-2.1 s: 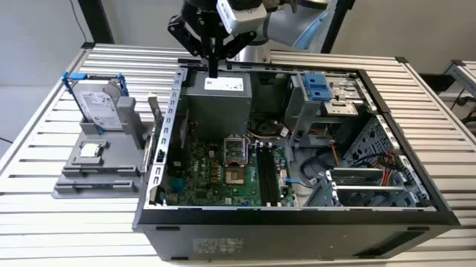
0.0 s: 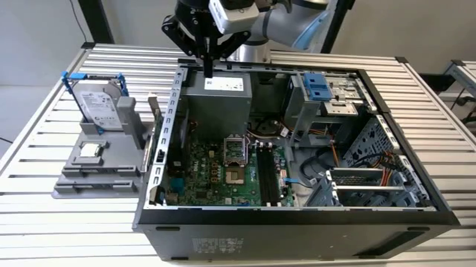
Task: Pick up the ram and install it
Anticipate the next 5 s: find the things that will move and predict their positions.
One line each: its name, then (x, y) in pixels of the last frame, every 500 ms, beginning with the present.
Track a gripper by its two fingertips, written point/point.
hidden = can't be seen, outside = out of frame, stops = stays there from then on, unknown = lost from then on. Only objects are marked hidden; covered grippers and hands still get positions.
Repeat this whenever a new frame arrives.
black robot gripper: (206, 77)/(210, 77) (201, 77)/(205, 77) (197, 77)/(200, 77) (192, 77)/(196, 77) (187, 77)/(191, 77) (183, 77)/(186, 77) (179, 76)/(182, 76) (174, 76)/(177, 76) (167, 76)/(171, 76) (159, 76)/(163, 76) (150, 76)/(154, 76)

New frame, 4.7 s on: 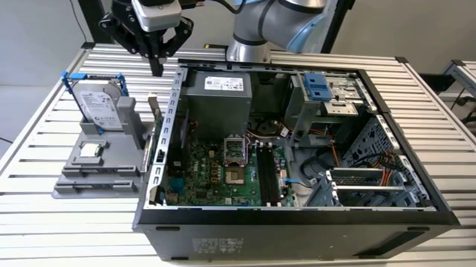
black robot gripper: (155, 76)/(159, 76) (147, 75)/(150, 75) (138, 75)/(142, 75) (129, 75)/(133, 75) (120, 75)/(124, 75) (109, 75)/(114, 74) (100, 75)/(104, 74) (90, 75)/(95, 74) (81, 74)/(86, 73) stops

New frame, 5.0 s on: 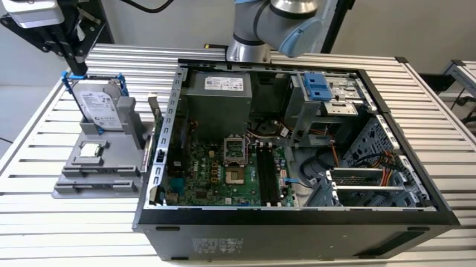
black robot gripper: (77, 75)/(82, 74) (75, 81)/(79, 81) (71, 89)/(75, 88) (65, 97)/(70, 96) (60, 104)/(65, 103) (56, 109)/(60, 107) stops

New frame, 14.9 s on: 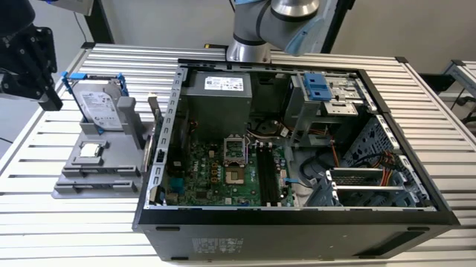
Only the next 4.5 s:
black robot gripper: (54, 110)/(57, 106) (54, 110)/(57, 106) (54, 110)/(57, 106) (54, 110)/(57, 106) (52, 112)/(58, 104) (50, 114)/(59, 101) (49, 116)/(60, 100) (51, 119)/(61, 103) (52, 122)/(62, 106) (54, 123)/(63, 108)

